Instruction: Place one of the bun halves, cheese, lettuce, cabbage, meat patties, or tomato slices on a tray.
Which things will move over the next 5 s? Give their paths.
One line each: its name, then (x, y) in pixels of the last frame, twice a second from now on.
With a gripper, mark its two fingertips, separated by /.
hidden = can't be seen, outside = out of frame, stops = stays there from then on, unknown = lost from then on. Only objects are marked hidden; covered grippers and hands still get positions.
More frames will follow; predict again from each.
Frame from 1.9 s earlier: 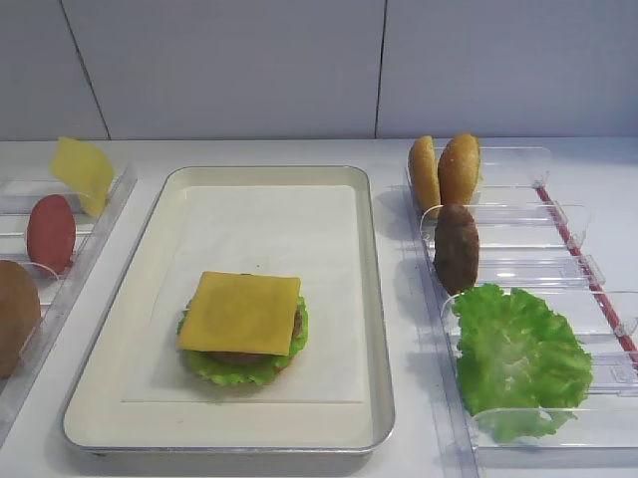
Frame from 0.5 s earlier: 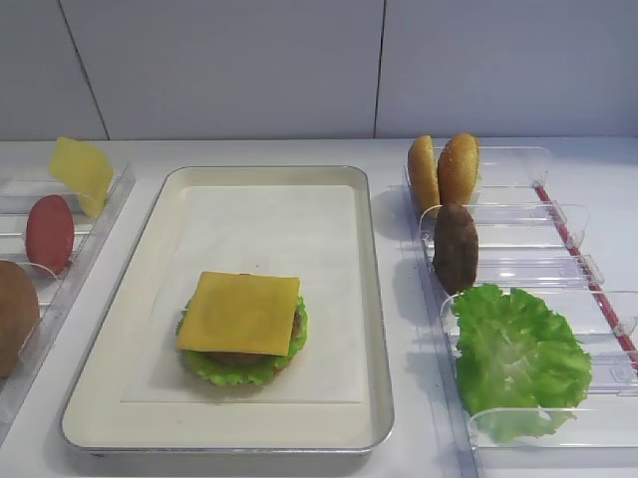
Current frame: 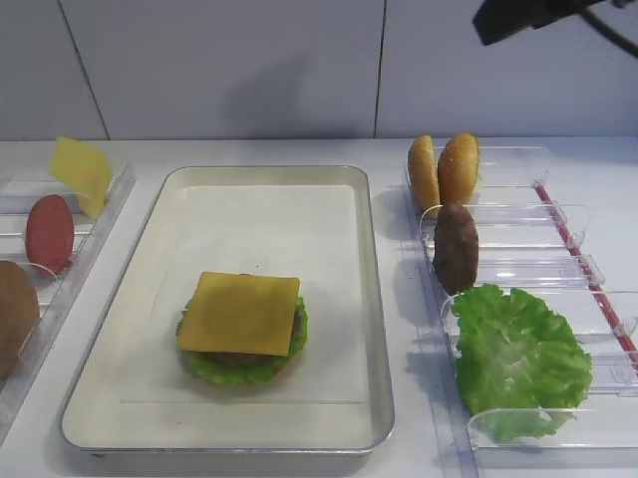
sesame bun half: (424, 175) (424, 175) (424, 175) (424, 175) (424, 175) (424, 175) (424, 156) (413, 99) (441, 89) (552, 137) (400, 155)
robot's right gripper: (470, 27)/(513, 12) (420, 64)/(462, 57) (409, 108)/(447, 101) (402, 141)/(438, 135) (401, 161)/(436, 155) (407, 161)/(432, 157) (409, 156)/(434, 152) (397, 58)/(424, 56) (408, 57)/(438, 56) (526, 102)/(562, 99) (358, 57)/(390, 77)

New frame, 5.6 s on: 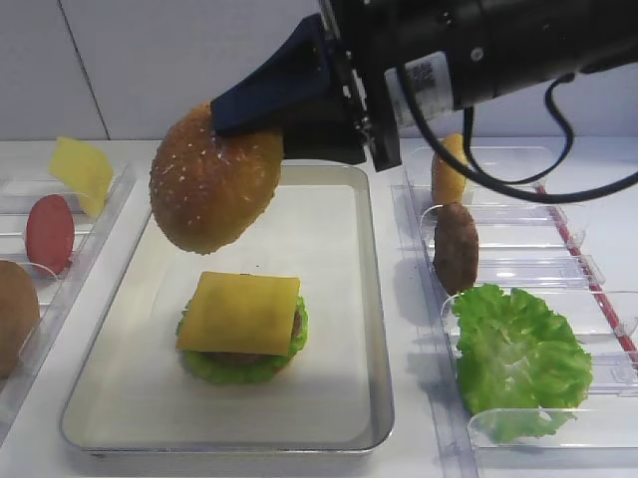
sesame bun half: (216, 177) (222, 243) (228, 270) (232, 285) (233, 294) (234, 298) (243, 310) stops
robot's right gripper: (215, 115)/(237, 141) (225, 201)/(241, 218) (232, 235)/(248, 250) (231, 237)/(246, 252) (235, 250)/(250, 265) (236, 259)/(251, 274) (229, 262)/(264, 290) (247, 255)/(281, 279) (264, 228)/(301, 244) (352, 162)/(404, 159) (460, 105)/(525, 84)

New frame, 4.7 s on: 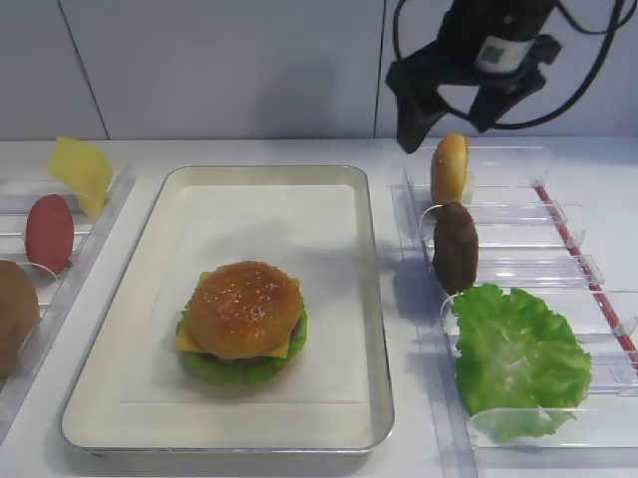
robot's right gripper: (409, 142)/(464, 126) (500, 133)/(567, 109) outside outside outside stops

